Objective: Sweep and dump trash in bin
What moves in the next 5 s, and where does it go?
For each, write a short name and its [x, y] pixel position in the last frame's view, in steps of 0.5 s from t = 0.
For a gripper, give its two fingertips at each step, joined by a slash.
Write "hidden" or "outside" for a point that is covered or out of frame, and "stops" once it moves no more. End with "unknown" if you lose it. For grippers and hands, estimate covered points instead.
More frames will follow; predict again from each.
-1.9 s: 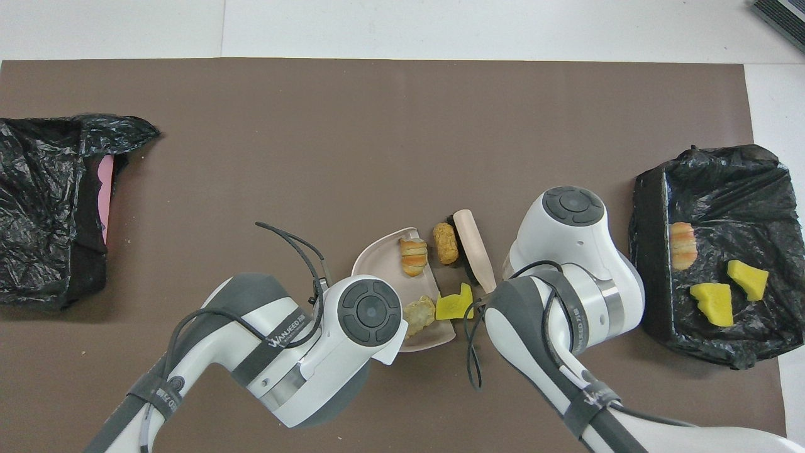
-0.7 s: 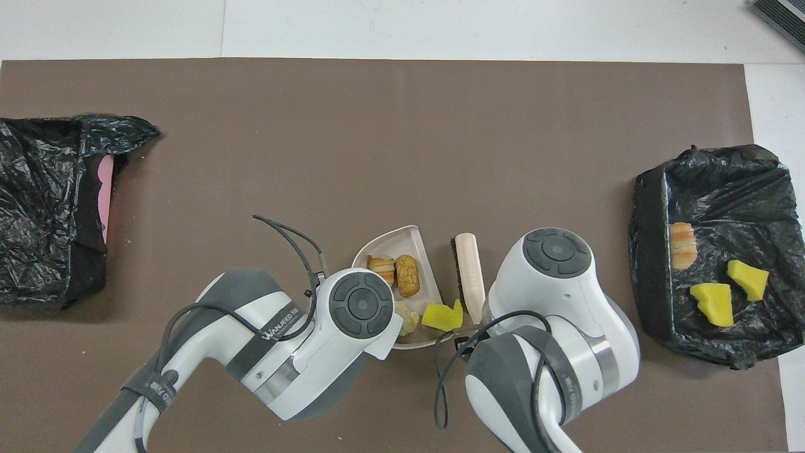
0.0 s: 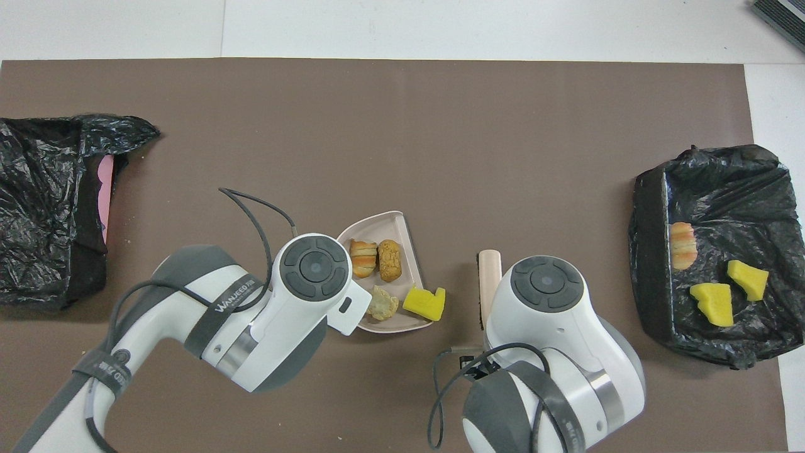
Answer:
beige dustpan: [372, 277] [352, 264] [295, 242] [216, 225] [121, 226] [13, 225] [2, 218] hidden hidden [2, 189] [47, 185]
beige hand brush: [493, 335] [475, 353] [471, 364] [445, 375] [439, 379] stops
striped croissant piece: [362, 258] [346, 244] [295, 222] [223, 205] [119, 210] [4, 216] hidden hidden [47, 248] stops
golden brown bread roll: [390, 260] [373, 248] [321, 227] [241, 210] [137, 216] [21, 221] hidden hidden [60, 219] [60, 219] hidden
pale bread chunk: [380, 303] [356, 291] [296, 274] [215, 260] [116, 264] [5, 268] hidden hidden [38, 203] [38, 203] hidden
yellow sponge piece: [425, 302] [407, 292] [354, 273] [268, 260] [166, 263] [43, 265] [2, 251] [5, 241] [1, 257] stops
robot's left gripper: [302, 300]/[299, 283] [281, 282]/[279, 266] [220, 258]/[219, 241] [127, 241]/[127, 222] [13, 244]/[11, 225] outside outside outside outside outside outside
robot's right gripper: [505, 381]/[491, 382] [484, 404]/[469, 403] [481, 409]/[466, 409] [451, 422]/[437, 421] [441, 422]/[428, 421] [444, 426]/[430, 427] [454, 414]/[414, 414] [489, 330]/[438, 325] [530, 271]/[475, 265] [607, 233]/[541, 228] [727, 215]/[650, 214]

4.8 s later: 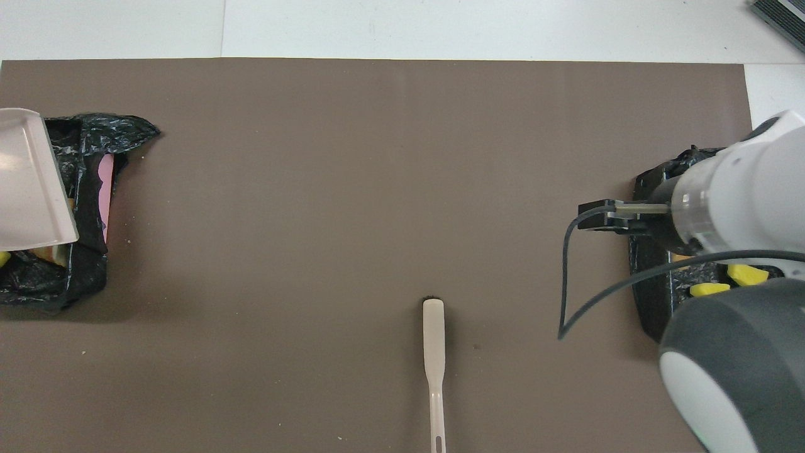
beige dustpan: [15, 184] [103, 188] [229, 180] [281, 178] [353, 171] [400, 171] [416, 177] [425, 178] stops
robot's left gripper: outside [27, 247]/[14, 232] [185, 243]/[169, 234] [295, 245]/[278, 239] [362, 235]/[346, 231] [403, 228]/[388, 226] [428, 231]/[412, 230] [428, 237]/[412, 236] [431, 226]/[392, 224] [362, 199]/[307, 199] [230, 199]/[161, 190]
robot's right gripper: [671, 223]/[598, 219] outside/[732, 209] outside/[766, 219] outside/[762, 220] outside/[748, 221] outside/[747, 228] outside/[750, 230] outside/[750, 235] outside/[749, 239] outside/[739, 239] outside/[737, 239]

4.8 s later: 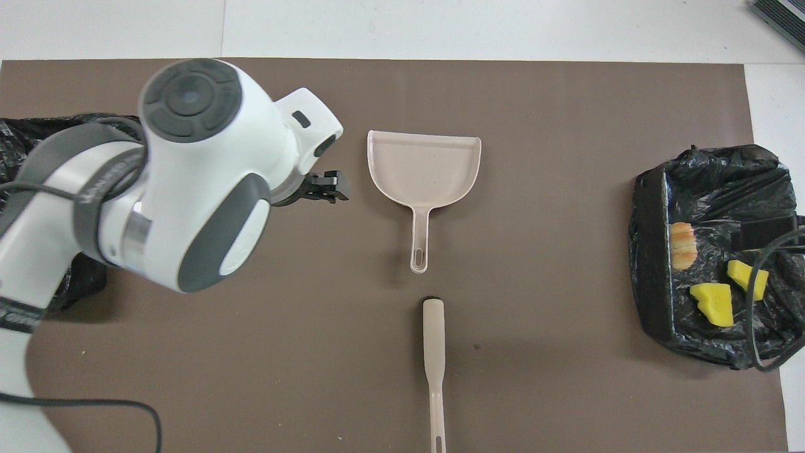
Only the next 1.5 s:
robot's left gripper: [279, 198]/[215, 193] [138, 218]/[64, 203] [69, 246]/outside [59, 252]/outside
robot's right gripper: outside/[738, 239] outside/[737, 240] outside/[734, 242] [799, 233]/[730, 236]

